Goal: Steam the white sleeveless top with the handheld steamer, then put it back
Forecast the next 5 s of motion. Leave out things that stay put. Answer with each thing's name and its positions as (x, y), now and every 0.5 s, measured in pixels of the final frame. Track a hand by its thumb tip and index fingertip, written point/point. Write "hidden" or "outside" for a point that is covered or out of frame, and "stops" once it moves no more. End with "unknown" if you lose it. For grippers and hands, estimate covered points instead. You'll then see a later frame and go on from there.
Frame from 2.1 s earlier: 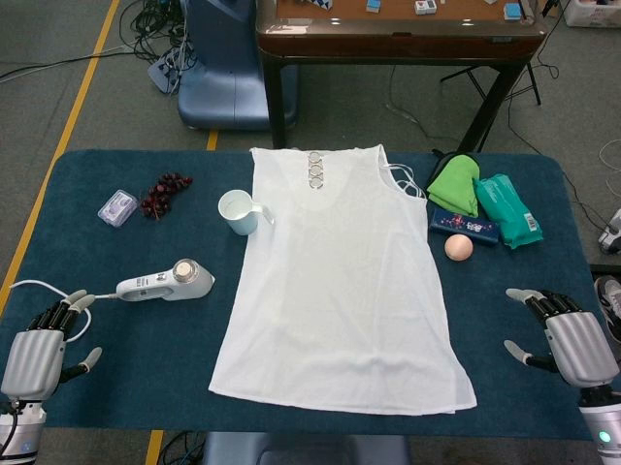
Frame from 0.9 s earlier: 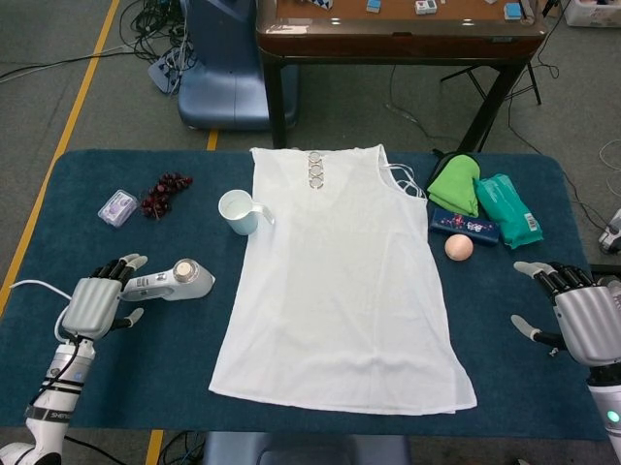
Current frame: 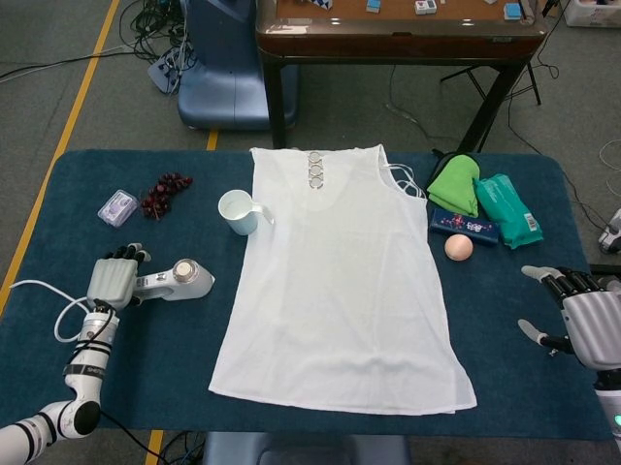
white handheld steamer: (170, 283) (170, 283) (170, 283) (170, 282) (172, 278) (175, 278) (190, 288) (224, 299) (252, 302) (268, 301) (280, 300)
left robot hand: (142, 295)/(148, 258) (139, 293)/(146, 267) (151, 291)/(157, 267) (152, 289)/(155, 270) (156, 288)/(156, 267) (159, 288)/(158, 267) (169, 297)/(173, 274) (203, 306)/(210, 282) (234, 305)/(242, 284) (251, 304)/(259, 283) (263, 304)/(271, 282)
right robot hand: (519, 322)/(523, 269) (521, 323)/(524, 270) (526, 325)/(531, 272) (526, 325)/(531, 272) (526, 325)/(531, 273) (515, 329)/(517, 276) (483, 340)/(476, 289) (444, 353)/(421, 318) (409, 366)/(379, 340) (394, 374)/(366, 350) (390, 376)/(362, 354)

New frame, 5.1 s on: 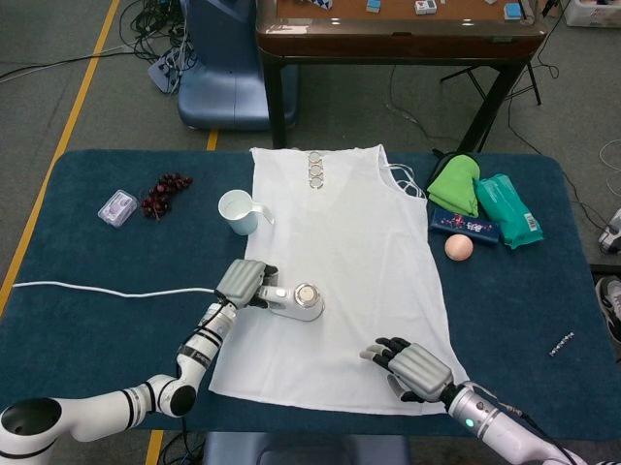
white handheld steamer: (282, 300) (289, 299) (273, 293) (274, 290) (268, 288) (263, 289) (279, 297) (280, 286) (265, 286) (276, 307) (278, 312)
left robot hand: (266, 304)/(274, 282) (274, 304)/(281, 282) (257, 297)/(264, 275) (258, 295)/(264, 273) (253, 293)/(259, 271) (248, 293)/(253, 271) (263, 302)/(270, 279) (266, 291)/(272, 270) (251, 292)/(255, 270) (258, 312)/(266, 289) (261, 317)/(270, 294)
right robot hand: (389, 377)/(361, 355) (389, 374)/(362, 352) (385, 389)/(362, 347) (390, 393)/(366, 346) (389, 384)/(365, 346) (384, 376)/(360, 346) (386, 378)/(362, 348) (386, 377)/(363, 347) (383, 380)/(359, 350) (385, 383)/(360, 353) (388, 383)/(363, 352)

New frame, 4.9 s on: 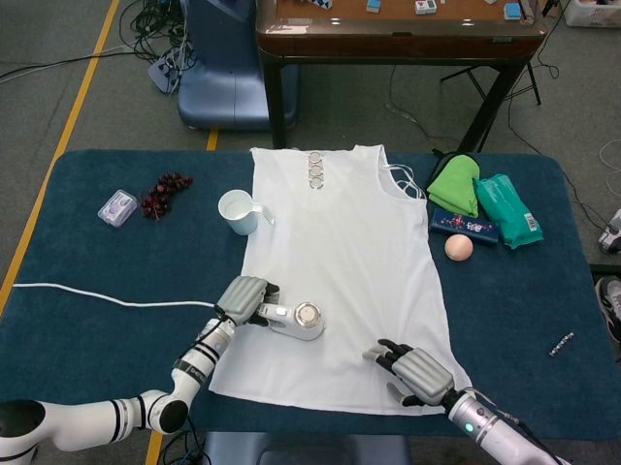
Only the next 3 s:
white handheld steamer: (283, 318) (235, 287) (186, 279) (171, 284) (174, 286) stops
left robot hand: (267, 323)/(276, 300) (217, 295)/(221, 272) (167, 291)/(167, 266) (155, 295)/(154, 271) (163, 296)/(161, 262) (160, 300)/(157, 248) (149, 304)/(146, 250)
right robot hand: (388, 385)/(364, 355) (387, 379)/(363, 333) (405, 350)/(389, 291) (428, 326)/(420, 263) (439, 322)/(435, 257) (448, 323)/(443, 258) (458, 324)/(454, 259)

